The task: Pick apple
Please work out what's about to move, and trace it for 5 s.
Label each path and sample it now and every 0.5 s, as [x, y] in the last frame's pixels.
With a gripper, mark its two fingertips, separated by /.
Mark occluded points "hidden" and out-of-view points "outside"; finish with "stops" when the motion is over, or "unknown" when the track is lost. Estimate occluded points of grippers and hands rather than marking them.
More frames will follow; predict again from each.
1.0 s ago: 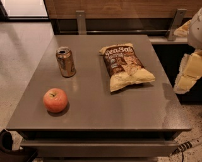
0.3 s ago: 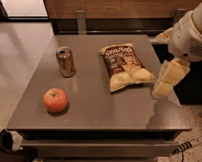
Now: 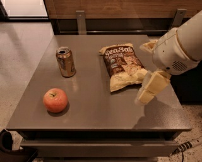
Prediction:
red apple: [56, 100] [56, 100] [56, 100] [56, 100] [56, 100] [56, 100] [56, 100] [54, 101] [52, 101] [52, 94] [53, 87]
robot gripper: [138, 103]/[140, 47] [112, 109]/[120, 55] [103, 111]/[113, 58] [86, 114]/[97, 63] [71, 118]/[82, 68] [59, 121]/[69, 76] [45, 118]/[53, 83] [42, 115]/[49, 87] [40, 112]/[45, 90] [41, 104]/[45, 83] [41, 97]/[45, 75]

